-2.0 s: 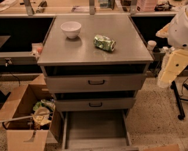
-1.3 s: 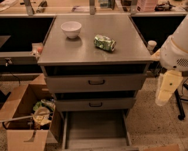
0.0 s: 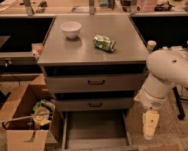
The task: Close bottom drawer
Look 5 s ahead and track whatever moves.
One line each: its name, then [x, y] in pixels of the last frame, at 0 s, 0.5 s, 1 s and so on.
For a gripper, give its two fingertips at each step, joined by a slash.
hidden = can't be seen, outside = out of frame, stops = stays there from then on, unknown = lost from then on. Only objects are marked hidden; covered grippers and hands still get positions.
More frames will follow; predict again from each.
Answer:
robot gripper with yellow fingers: [148, 138]/[134, 99] [147, 141]/[133, 102] [142, 147]/[127, 115] [137, 150]/[122, 126] [132, 150]/[117, 131] [127, 150]/[113, 136] [126, 150]/[111, 139] [122, 150]/[109, 142] [116, 150]/[108, 150] [113, 150]/[109, 150] [115, 150]/[112, 150]

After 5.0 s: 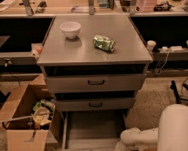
gray drawer with black handle: [96, 132] [96, 132] [96, 131] [96, 131] [96, 130] [96, 130] [96, 130] [96, 127] stops
robot gripper with yellow fingers: [115, 150]/[112, 150] [115, 150]/[113, 150] [115, 150]/[113, 150] [114, 150]/[113, 150] [114, 150]/[112, 150] [114, 150]/[112, 150] [113, 150]/[112, 150] [113, 150]/[111, 145] [112, 150]/[110, 146] [111, 150]/[110, 147] [111, 148]/[110, 145]

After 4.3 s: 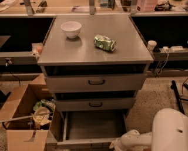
gray drawer with black handle: [96, 127] [96, 126] [96, 125] [95, 124] [95, 124] [95, 121] [95, 118] [95, 118] [95, 117] stops
robot gripper with yellow fingers: [111, 150]/[110, 147] [111, 149]/[110, 145] [111, 146]/[110, 143] [112, 144]/[111, 142] [113, 143]/[113, 140] [114, 138]/[114, 136] [114, 134]/[114, 132] [114, 133]/[114, 131] [114, 132]/[114, 130] [114, 131]/[114, 129] [114, 130]/[114, 128]

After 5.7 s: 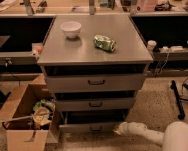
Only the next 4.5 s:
gray drawer with black handle: [95, 116] [95, 115] [95, 112] [95, 112] [95, 112] [95, 112] [95, 111] [95, 111] [95, 110] [95, 109]
robot gripper with yellow fingers: [113, 131]/[114, 127] [111, 137]/[115, 125] [111, 139]/[117, 121] [112, 133]/[116, 122] [112, 129]/[114, 121] [111, 125]/[113, 121] [111, 122]/[111, 120] [111, 123]/[111, 120] [109, 127]/[113, 118] [108, 132]/[114, 116]

